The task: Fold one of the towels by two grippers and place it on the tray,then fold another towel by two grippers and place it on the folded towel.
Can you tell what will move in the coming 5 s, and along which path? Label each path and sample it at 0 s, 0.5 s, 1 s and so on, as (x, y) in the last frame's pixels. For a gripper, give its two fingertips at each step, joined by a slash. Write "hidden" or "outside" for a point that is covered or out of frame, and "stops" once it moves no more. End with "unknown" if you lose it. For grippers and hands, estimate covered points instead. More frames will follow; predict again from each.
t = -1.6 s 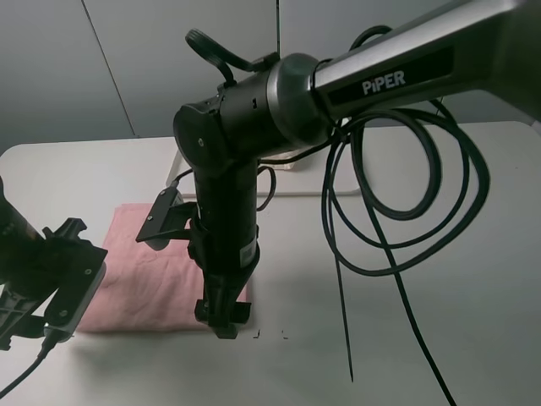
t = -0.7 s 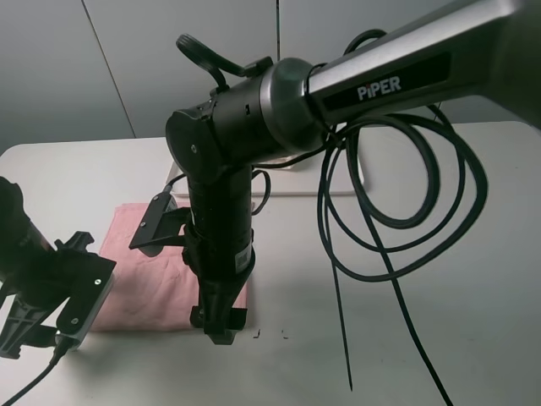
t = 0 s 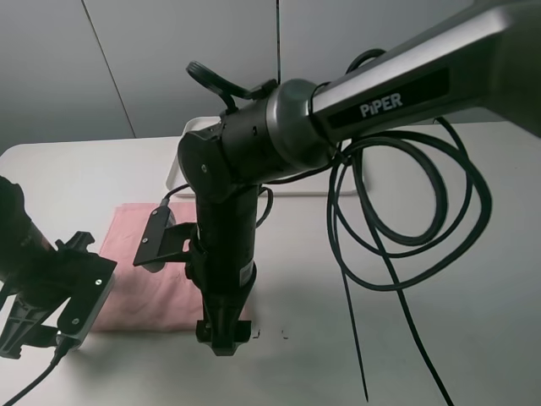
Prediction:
pink towel: (171, 267) (171, 267) (171, 267) (171, 267) (172, 267) (172, 270) (172, 271) (173, 271) (182, 261) (184, 254) (185, 253)
left gripper: (60, 343)/(93, 283) (60, 343)/(93, 283) (60, 343)/(93, 283) (60, 343)/(93, 283) (60, 343)/(93, 283) (86, 312)/(91, 305) (85, 306)/(88, 301) (76, 292)/(79, 287) (91, 272)/(94, 268) (102, 260)/(106, 255) (96, 252)/(119, 244)
right gripper: (224, 343)/(227, 290) (225, 351)/(229, 296) (227, 348)/(231, 302) (231, 331)/(232, 305) (234, 314)/(234, 309) (234, 314)/(234, 309) (234, 316)/(234, 311) (240, 302)/(241, 297) (254, 267)/(258, 263) (248, 244)/(258, 237) (233, 238)/(280, 203)

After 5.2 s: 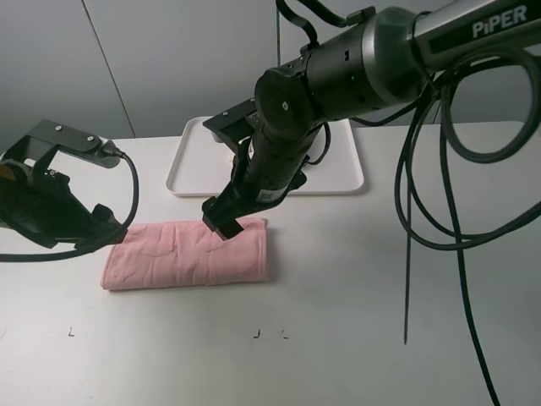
left gripper: (91, 250)/(123, 240) (64, 239)/(121, 240) (63, 267)/(118, 268) (65, 272)/(118, 273) stops
right gripper: (228, 238)/(292, 189) (246, 243)/(301, 219) (246, 246)/(301, 223) (246, 245)/(301, 222) (243, 257)/(296, 238) (238, 264)/(290, 249) (236, 264)/(284, 252) (239, 262)/(269, 254) (247, 256)/(251, 255) (217, 238)/(221, 238) (187, 220)/(191, 220)

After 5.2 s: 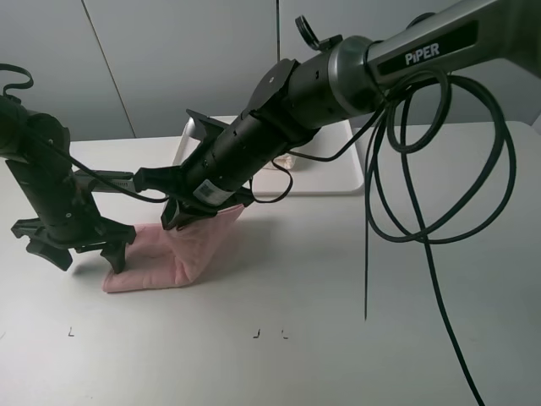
pink towel: (169, 250) (158, 256) (155, 257) (157, 258) (157, 254) (154, 253) stops
left gripper: (66, 271)/(118, 273) (66, 269)/(118, 273) (64, 267)/(117, 272) (51, 260)/(106, 260) (44, 243)/(99, 240) (45, 219)/(97, 214) stops
right gripper: (165, 228)/(170, 228) (132, 241)/(137, 242) (125, 244)/(130, 246) (125, 249)/(132, 250) (120, 242)/(129, 244) (112, 242)/(126, 245) (67, 248)/(119, 256) (70, 238)/(128, 240) (138, 256)/(192, 241) (158, 280)/(208, 254) (139, 282)/(190, 253)

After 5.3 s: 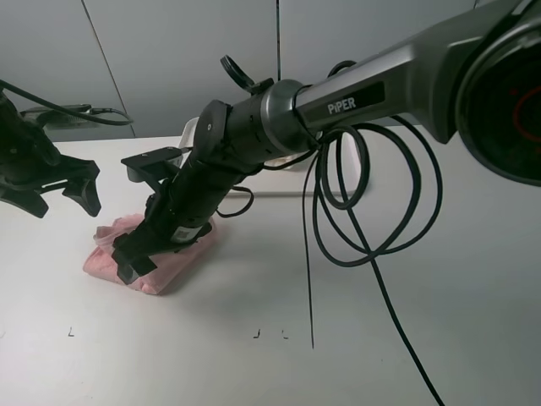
pink towel: (152, 252) (152, 251) (152, 250) (151, 251) (151, 252) (147, 254) (139, 251) (127, 255) (115, 269) (111, 275) (110, 275)
right gripper: (128, 283)/(179, 252) (116, 270)/(170, 243) (105, 262)/(158, 239) (116, 257)/(145, 241) (118, 254)/(136, 245) (130, 257)/(139, 253) (127, 253)/(132, 251) (102, 264)/(121, 251) (71, 296)/(117, 261) (84, 261)/(150, 241) (122, 264)/(189, 269)

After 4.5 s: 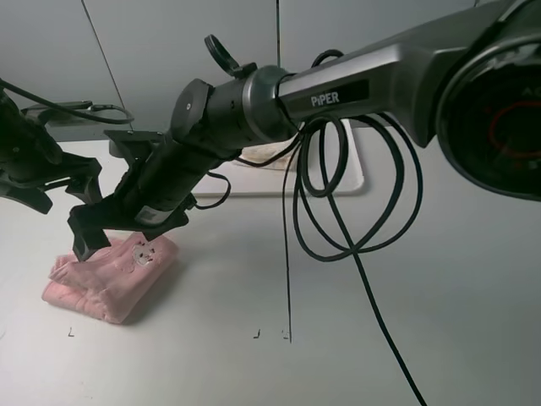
pink towel: (111, 275) (111, 275) (106, 276) (97, 275) (93, 277) (137, 235) (178, 175) (212, 146) (236, 135) (243, 142) (243, 145)
left gripper: (46, 214)/(99, 211) (47, 213)/(100, 211) (47, 212)/(100, 211) (47, 211)/(100, 211) (47, 211)/(100, 211) (47, 211)/(100, 211) (47, 211)/(100, 211) (47, 211)/(100, 211) (48, 212)/(100, 211) (48, 212)/(101, 211) (30, 197)/(87, 197)
right gripper: (82, 261)/(148, 240) (122, 264)/(190, 269) (121, 267)/(172, 274) (123, 260)/(157, 266) (135, 258)/(140, 259) (161, 206)/(165, 207) (191, 144)/(195, 145) (222, 113)/(227, 114) (248, 103)/(259, 103) (257, 105)/(289, 103) (274, 80)/(328, 69)

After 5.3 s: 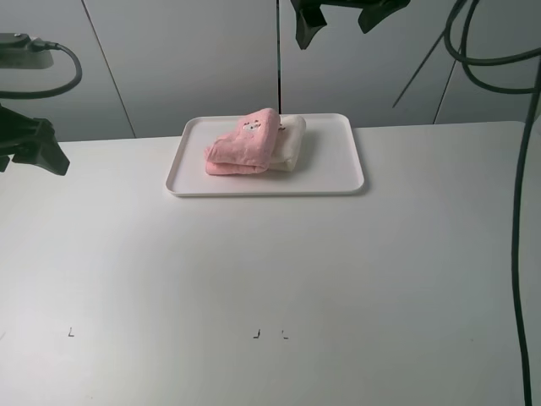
left gripper: (2, 173)/(64, 175) (0, 196)/(16, 193) outside outside outside outside outside outside outside outside outside
right gripper: (303, 49)/(364, 33) (401, 104)/(482, 80) (503, 180)/(536, 162) outside outside outside outside outside outside outside outside

